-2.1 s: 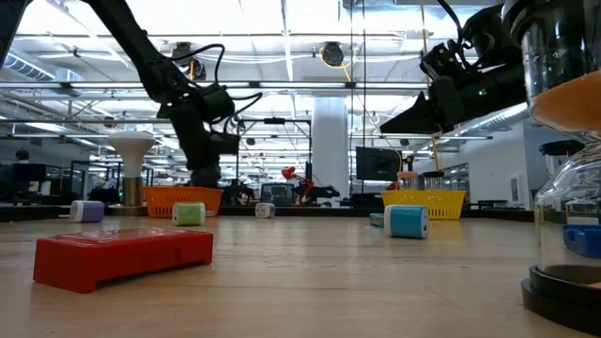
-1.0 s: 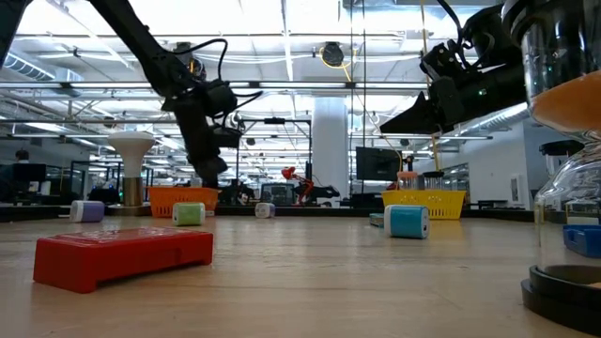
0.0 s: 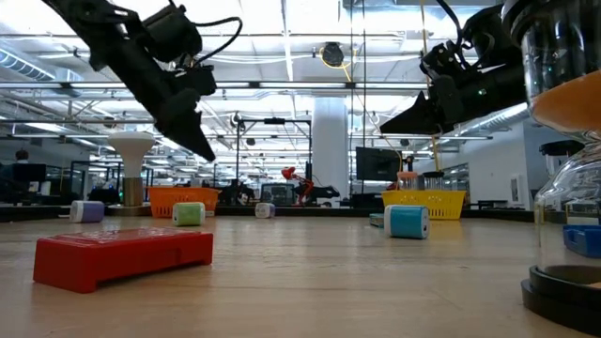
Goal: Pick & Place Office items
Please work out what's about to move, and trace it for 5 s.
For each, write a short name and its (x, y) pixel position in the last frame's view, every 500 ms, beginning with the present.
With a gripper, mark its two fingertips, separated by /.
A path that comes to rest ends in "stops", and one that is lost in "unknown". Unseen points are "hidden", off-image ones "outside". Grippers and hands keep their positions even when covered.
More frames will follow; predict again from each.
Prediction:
green USB charger: (189, 214) (189, 214) (189, 214) (211, 197) (242, 178) (283, 168) (299, 163) (301, 165) (305, 174) (344, 166) (386, 176)
robot's left gripper: (214, 159)/(214, 159) (178, 176)/(183, 175) (182, 197)/(191, 198) (187, 216)/(190, 219) (239, 168)/(242, 166) (282, 173)/(288, 176) (296, 165)/(304, 170) (298, 164)/(306, 169) (293, 170)/(306, 177) (286, 173)/(299, 183) (281, 193)/(284, 198)
robot's right gripper: (386, 126)/(386, 126) (386, 126)/(386, 126) (387, 127)/(387, 127) (387, 127)/(387, 127) (385, 127)/(385, 127) (347, 146)/(353, 154) (328, 135)/(342, 156) (296, 160)/(311, 182) (297, 170)/(305, 180) (316, 166)/(323, 175) (415, 179)/(418, 180)

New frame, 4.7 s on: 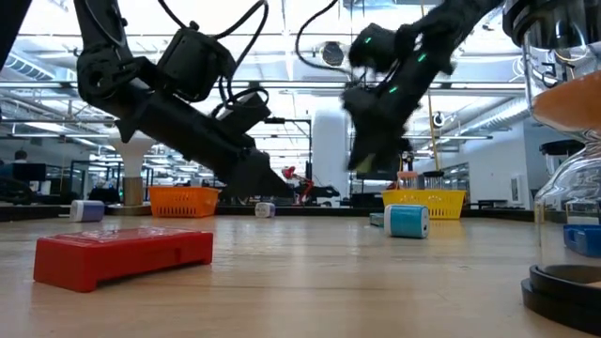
green USB charger: (363, 161) (401, 186) (438, 210) (445, 215) (445, 215) (445, 203) (445, 186) hidden hidden hidden hidden
robot's left gripper: (285, 184)/(292, 193) (281, 193)/(284, 197) (273, 205)/(277, 208) stops
robot's right gripper: (358, 167)/(365, 172) (437, 201)/(439, 201) (449, 215)/(452, 214) (439, 197)/(443, 197) (451, 202)/(449, 200) (446, 205)/(445, 203) (446, 122)/(451, 127) (572, 41)/(578, 54) outside outside outside

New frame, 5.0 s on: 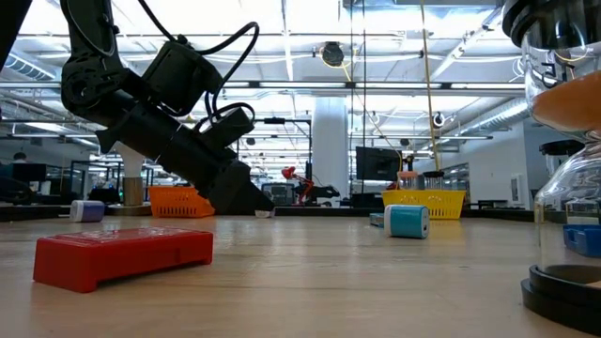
robot's left gripper: (269, 203)/(273, 206) (269, 203)/(273, 206) (269, 203)/(273, 206) (272, 195)/(275, 198) (245, 169)/(247, 170) (243, 165)/(243, 165) (242, 169)/(242, 169) (242, 169)/(243, 169) (242, 169)/(243, 169) (241, 171)/(242, 172) (239, 176)/(240, 177)
robot's right gripper: outside outside outside outside (595, 77)/(594, 79) (495, 87)/(495, 92) (372, 104)/(374, 110) (374, 161)/(375, 162) (368, 170)/(385, 176) (346, 181)/(366, 183) (365, 189)/(391, 191)

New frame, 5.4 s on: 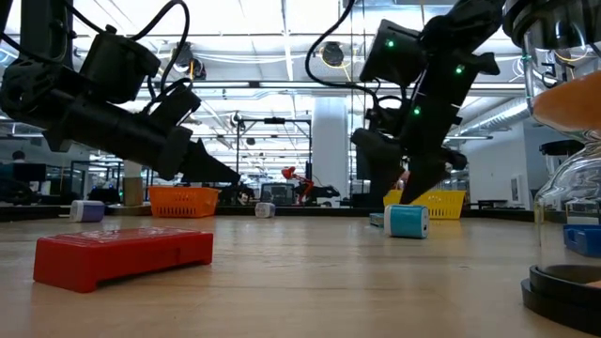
flat teal box: (386, 221) (386, 221) (349, 202) (307, 192) (239, 212) (239, 219) (239, 219) (239, 219) (239, 219) (235, 219) (202, 177)
robot's left gripper: (239, 177)/(240, 177) (239, 178)/(239, 178) (237, 180)/(238, 180) (223, 185)/(223, 186) (191, 170)/(192, 170) (193, 169)/(194, 169) (218, 172)/(218, 172) (241, 180)/(237, 180) (245, 202)/(237, 208) (247, 218)/(242, 222) (212, 177)/(212, 182)
robot's right gripper: (383, 198)/(409, 198) (388, 218)/(411, 216) (396, 215)/(407, 213) (330, 192)/(338, 194) (268, 215)/(273, 213) (266, 216)/(273, 213) (316, 183)/(318, 182) (367, 145)/(367, 145) (373, 131)/(373, 132) stops

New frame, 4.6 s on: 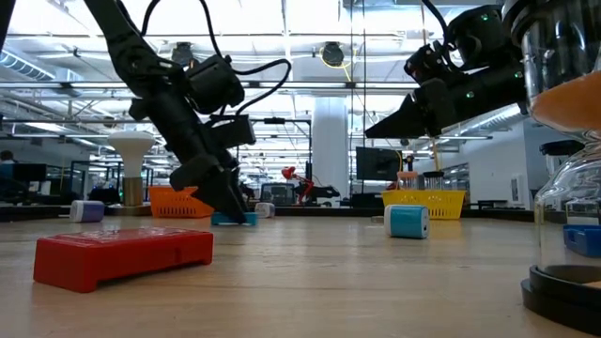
flat teal box: (234, 219) (193, 166) (186, 164) hidden hidden hidden hidden hidden hidden hidden hidden
robot's left gripper: (244, 219)/(240, 223) (203, 165)/(206, 168) (195, 176)/(201, 178) (196, 191)/(203, 193) (196, 183)/(204, 187) (219, 153)/(223, 153) (247, 141)/(248, 140) (233, 135)/(233, 134) (149, 135)/(148, 134) outside outside

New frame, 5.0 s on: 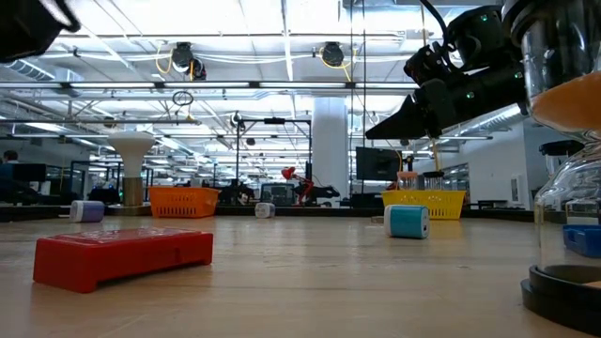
green USB charger: hidden hidden hidden hidden (24, 157) (243, 134) (291, 153) (312, 175) (332, 197) (348, 215) (348, 215)
robot's left gripper: outside outside outside outside (15, 160)/(30, 154) (241, 138)/(246, 136) (289, 157)/(291, 156) (337, 194)/(341, 195) (346, 217)/(351, 218) (344, 223)/(351, 225) (315, 219)/(321, 227)

